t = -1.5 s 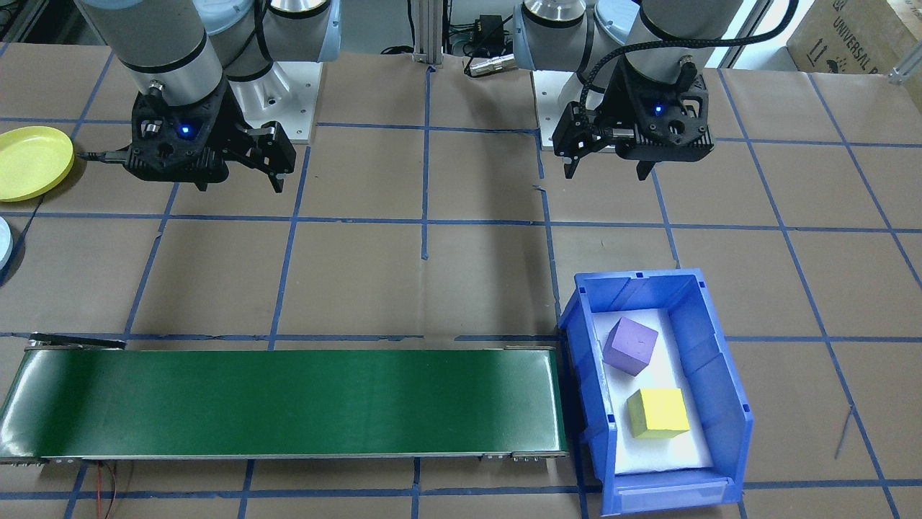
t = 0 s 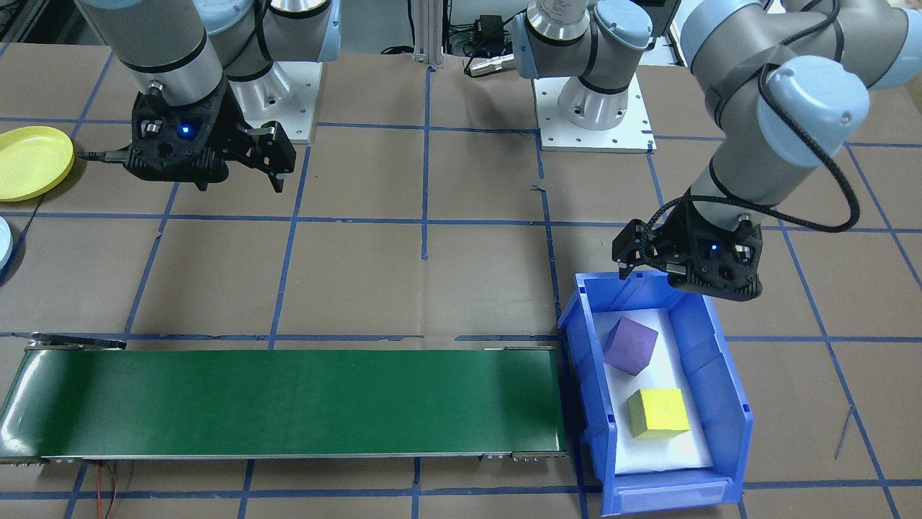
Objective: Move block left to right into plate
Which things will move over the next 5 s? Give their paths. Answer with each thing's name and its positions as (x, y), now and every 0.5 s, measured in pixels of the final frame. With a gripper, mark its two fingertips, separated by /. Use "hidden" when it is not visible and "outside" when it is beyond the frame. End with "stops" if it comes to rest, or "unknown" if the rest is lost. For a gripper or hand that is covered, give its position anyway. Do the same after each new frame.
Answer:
purple block: (630, 345) (630, 345) (630, 345) (634, 345) (644, 347) (645, 346) (617, 333) (578, 352) (540, 384) (513, 396) (489, 402)
right gripper: (622, 277)/(699, 288) (616, 294)/(683, 311) (610, 311)/(667, 333) (611, 321)/(663, 344) (622, 324)/(672, 344) (623, 322)/(673, 338) (593, 307)/(647, 317) (555, 326)/(609, 333) (529, 353)/(584, 362) (533, 348)/(598, 361) (564, 349)/(633, 363)

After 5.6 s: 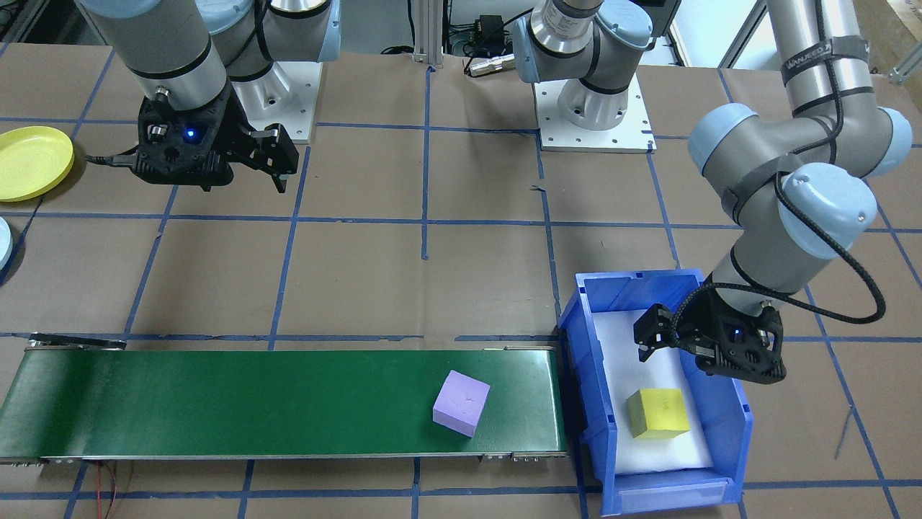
purple block: (461, 402) (438, 403) (414, 404) (387, 404) (361, 404) (335, 404) (312, 404) (288, 404) (263, 404) (238, 404) (217, 404)
yellow block: (658, 412) (658, 412) (654, 407) (639, 392) (624, 376) (604, 365) (566, 374) (529, 382) (502, 384) (479, 382) (456, 382)
left gripper: (206, 190)/(282, 192) (207, 190)/(283, 192) (189, 198)/(271, 199) (129, 223)/(231, 222) (70, 249)/(190, 245) (23, 281)/(159, 275) (24, 338)/(160, 334) (26, 396)/(161, 393) (21, 423)/(163, 416) (14, 436)/(165, 424) (17, 443)/(169, 429)
right gripper: (643, 359)/(715, 372) (637, 383)/(703, 397) (627, 395)/(690, 408) (612, 381)/(673, 391) (596, 367)/(656, 373) (576, 357)/(634, 361) (541, 364)/(596, 372) (506, 370)/(558, 383) (529, 316)/(587, 325) (578, 233)/(647, 237) (595, 202)/(667, 203)

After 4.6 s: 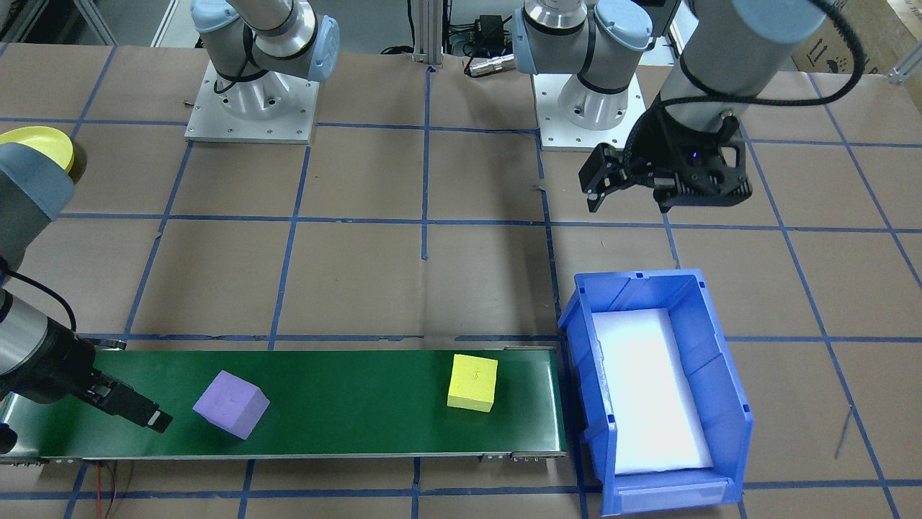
purple block: (230, 404) (212, 404) (194, 405) (176, 405) (144, 396) (110, 386) (79, 376) hidden hidden hidden hidden
yellow block: (473, 382) (450, 383) (428, 383) (405, 383) (383, 383) (361, 383) (339, 383) (314, 383) (291, 383) (271, 383) (248, 383)
left gripper: (12, 440)/(166, 427) (19, 444)/(171, 430) (26, 449)/(176, 432) (34, 454)/(181, 435) (36, 435)/(158, 421) (38, 413)/(132, 404) (40, 394)/(108, 389) outside outside outside outside
right gripper: (592, 211)/(664, 212) (596, 199)/(668, 199) (600, 187)/(672, 187) (603, 176)/(675, 174) stops

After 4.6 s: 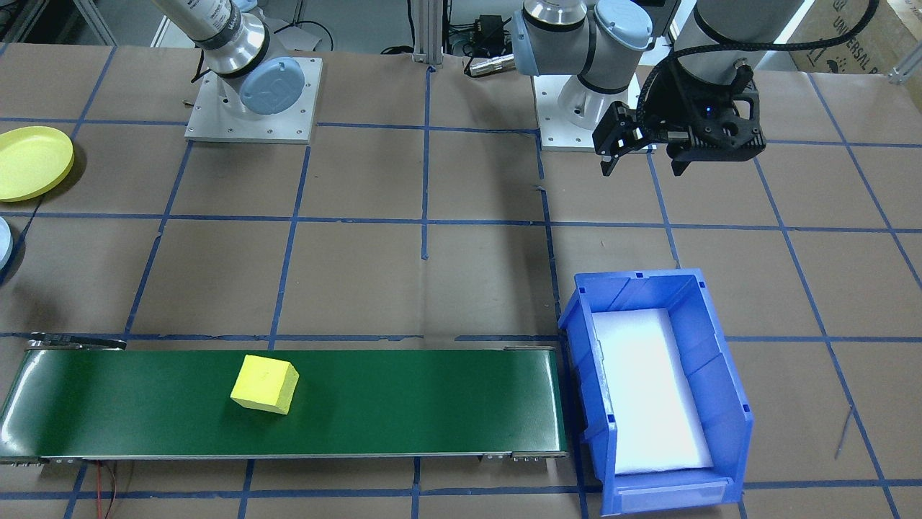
yellow block: (265, 383) (241, 383) (217, 383) (193, 383) (167, 383) (142, 383) (117, 381) (90, 373) (63, 366) (43, 360) hidden
left gripper: outside outside outside (0, 369)/(21, 354) (0, 400)/(70, 386) (0, 411)/(105, 397) (0, 410)/(118, 395) (0, 395)/(102, 383) (0, 381)/(85, 372) (0, 371)/(73, 363) outside

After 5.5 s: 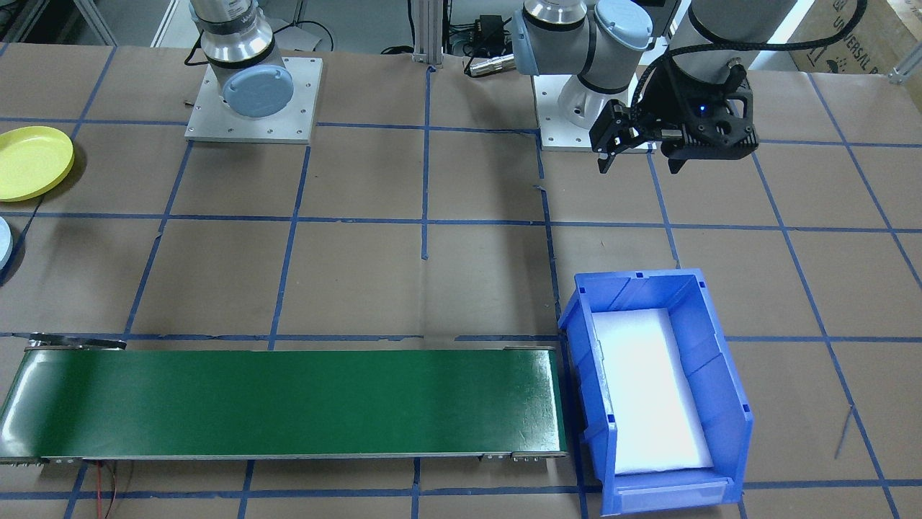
yellow block: hidden (1, 137) (6, 165) (7, 173) stops
left gripper: outside (0, 143)/(19, 137) (0, 158)/(13, 152) (0, 161)/(16, 153) (0, 158)/(22, 149) (0, 150)/(40, 141) (24, 145)/(85, 137) (86, 153)/(156, 150) (148, 162)/(226, 162) (180, 161)/(260, 161) (185, 156)/(264, 155)

